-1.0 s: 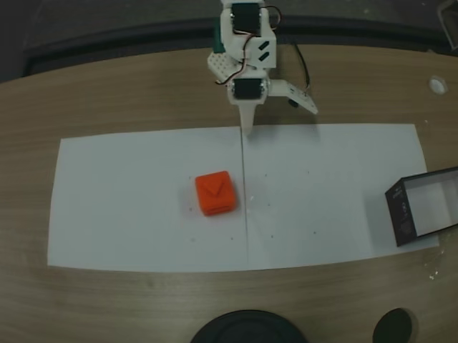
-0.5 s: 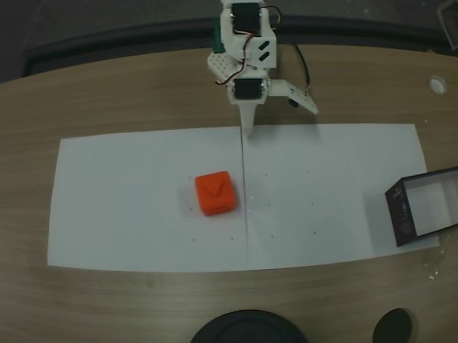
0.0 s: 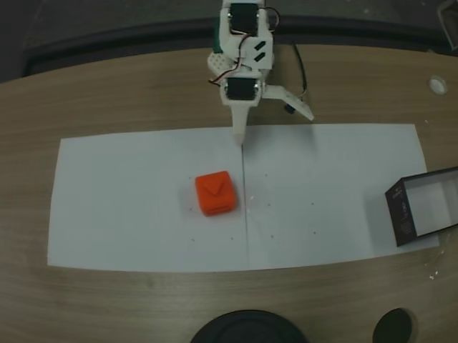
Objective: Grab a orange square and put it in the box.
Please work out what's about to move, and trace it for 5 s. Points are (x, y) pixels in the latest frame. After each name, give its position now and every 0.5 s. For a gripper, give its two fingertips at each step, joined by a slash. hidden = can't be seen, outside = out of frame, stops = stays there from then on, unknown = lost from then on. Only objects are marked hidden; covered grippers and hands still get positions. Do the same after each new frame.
orange cube: (215, 193) (215, 193) (215, 193) (214, 194) (208, 199) (236, 192) (362, 164) (441, 155) (450, 174) (446, 188) (434, 199)
gripper: (239, 143)/(238, 145) (233, 138)/(228, 137) (235, 151)/(231, 170) (235, 186)/(230, 218) (206, 190)/(197, 221) (209, 194)/(205, 210) (329, 188)/(340, 201) (447, 155)/outside (457, 175)/outside (453, 177)/outside (442, 184)/(456, 189)

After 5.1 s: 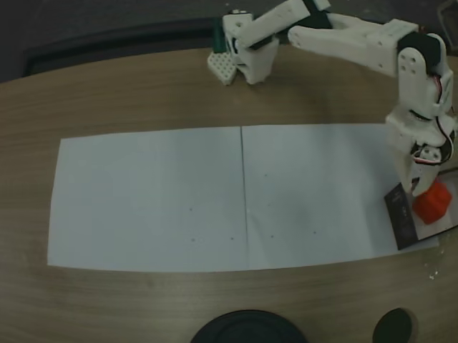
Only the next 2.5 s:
gripper: (430, 189)/(433, 190) outside outside (254, 15)/(254, 15) (256, 56)/(256, 55) (248, 144)/(248, 144)

